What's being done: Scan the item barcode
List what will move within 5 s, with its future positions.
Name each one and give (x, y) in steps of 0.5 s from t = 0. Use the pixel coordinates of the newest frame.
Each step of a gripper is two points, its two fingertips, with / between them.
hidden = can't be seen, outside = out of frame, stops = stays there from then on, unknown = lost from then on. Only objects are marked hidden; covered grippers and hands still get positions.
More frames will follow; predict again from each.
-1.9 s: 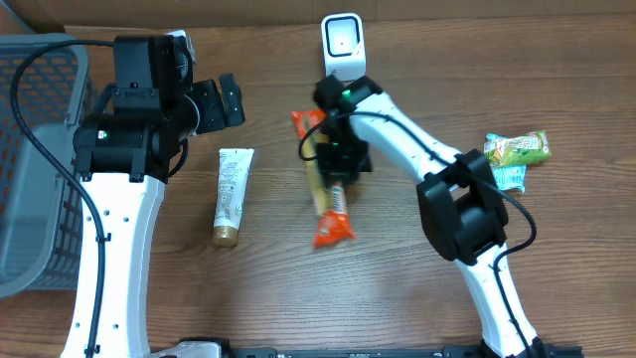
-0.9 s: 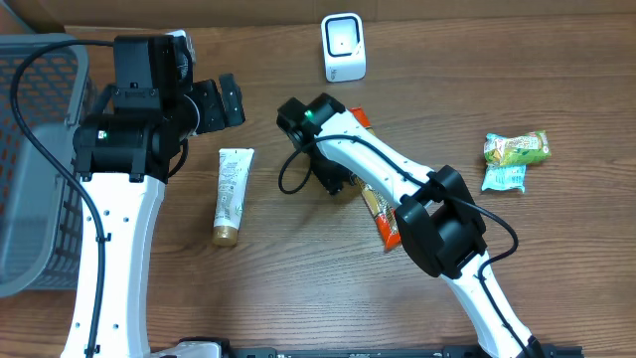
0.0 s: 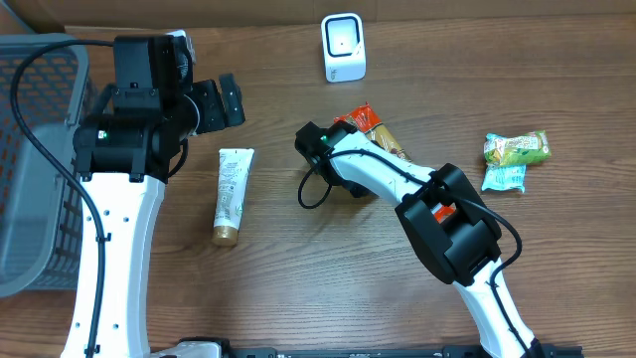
spaghetti packet with orange ends: (399, 167) (380, 183) (344, 192) (352, 195) (360, 196) stops
right gripper: (358, 195)/(374, 185) (355, 188)/(373, 179) (340, 186)/(351, 179) (359, 162)/(367, 158) (366, 160)/(374, 158) (355, 187)/(364, 183) (359, 194)/(367, 189) (366, 185)/(375, 186) (372, 185)/(381, 190) (375, 203)/(387, 207) (361, 211)/(382, 218)

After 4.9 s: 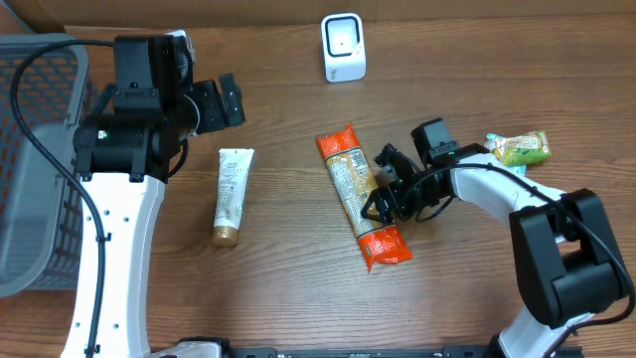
spaghetti packet with orange ends: (362, 197) (354, 196) (379, 183) (400, 179) (391, 182) (381, 183) (381, 183) (381, 183) (380, 184) (372, 178) (358, 135)
right gripper: (363, 213)/(384, 220) (358, 206)/(380, 212) (376, 193)/(398, 192) (392, 189)/(415, 183) (376, 201)/(396, 195) (358, 211)/(376, 205) (371, 200)/(385, 205) (376, 203)/(391, 210) (378, 208)/(394, 216) (370, 201)/(390, 207) (353, 161)/(378, 170)

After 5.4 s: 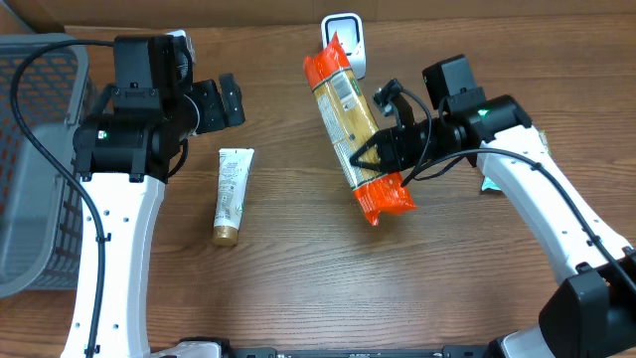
spaghetti packet with orange ends: (357, 132) (364, 45) (373, 26) (365, 32) (379, 31) (387, 30) (386, 29) (384, 28) (387, 38) (396, 63) (405, 87)
right gripper: (351, 160)/(378, 168) (360, 77)/(385, 86) (371, 45)/(394, 45) (368, 44)/(388, 38) (381, 42)/(401, 35) (387, 42)/(408, 33) (383, 42)/(405, 32) (378, 42)/(401, 31) (380, 57)/(403, 47) (390, 96)/(413, 89) (399, 134)/(422, 131)

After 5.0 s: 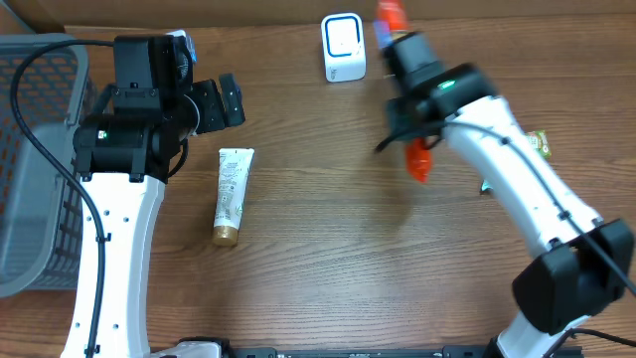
spaghetti packet with orange ends: (405, 87) (457, 137) (474, 150) stops
white tube with gold cap: (232, 195) (232, 195) (232, 195) (232, 195) (232, 195) (231, 194) (230, 192) (239, 187) (289, 168) (364, 149) (359, 152)
green snack packet: (517, 148) hidden (527, 148) stops
right gripper: (399, 134)/(422, 131) (447, 167)/(470, 167) (464, 149)/(481, 149) (404, 108)/(419, 115) (283, 136)/(300, 146) (250, 165)/(268, 168) (243, 189)/(261, 183) (245, 203)/(265, 190) (287, 176)/(311, 168) (355, 157)/(379, 155) (329, 154)/(358, 149)

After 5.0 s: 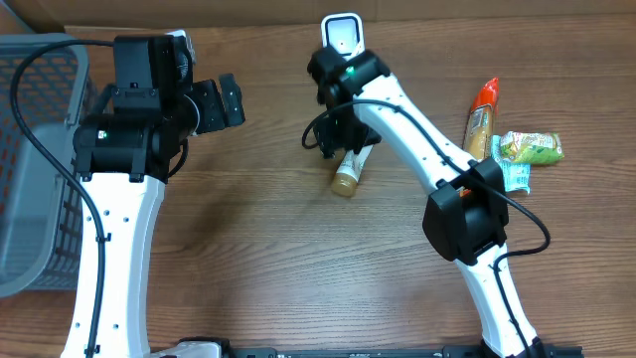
white tube with gold cap: (359, 152) (358, 152) (358, 152) (353, 151) (348, 149) (346, 149) (347, 149) (350, 154) (353, 158) stops
right gripper: (329, 154)/(358, 149) (352, 134)/(376, 136) (355, 131)/(379, 133) (354, 140)/(375, 138) (354, 149)/(373, 143) (347, 151)/(368, 150) (337, 148)/(361, 159) (348, 154)/(368, 158) (358, 160)/(376, 157) (360, 149)/(379, 146) (355, 141)/(377, 141)

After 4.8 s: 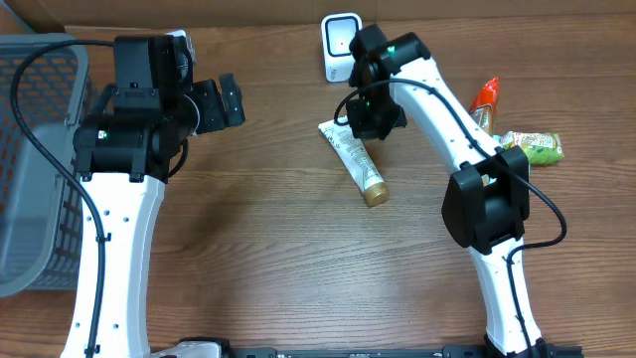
white tube with gold cap: (355, 160) (353, 165) (351, 170) (351, 171) (352, 172) (360, 156) (370, 136) (364, 133) (364, 139) (368, 151) (372, 161)
right gripper: (358, 135)/(380, 136) (352, 150)/(374, 149) (346, 164)/(369, 162) (330, 186)/(351, 181) (333, 198)/(356, 195) (361, 173)/(381, 170) (394, 139)/(409, 137) (364, 127)/(385, 124) (358, 132)/(380, 130) (365, 147)/(386, 147) (372, 159)/(392, 161)

